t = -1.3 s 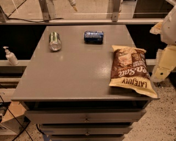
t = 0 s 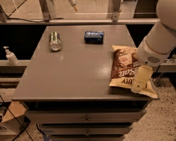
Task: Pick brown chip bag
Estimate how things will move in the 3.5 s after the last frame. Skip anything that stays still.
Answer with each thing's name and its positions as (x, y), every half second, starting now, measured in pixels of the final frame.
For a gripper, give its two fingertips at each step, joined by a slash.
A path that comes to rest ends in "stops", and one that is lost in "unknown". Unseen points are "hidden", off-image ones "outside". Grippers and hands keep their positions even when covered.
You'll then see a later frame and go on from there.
brown chip bag: (130, 70) (131, 69) (131, 69) (131, 67) (128, 64) (128, 55) (131, 36) (135, 19)
robot gripper with yellow fingers: (135, 91)/(141, 50) (133, 88)/(138, 56) (131, 85)/(135, 62) (129, 78)/(132, 67) (125, 70)/(127, 65) (125, 55)/(127, 51) (130, 30)/(132, 26) (135, 9)/(136, 5)

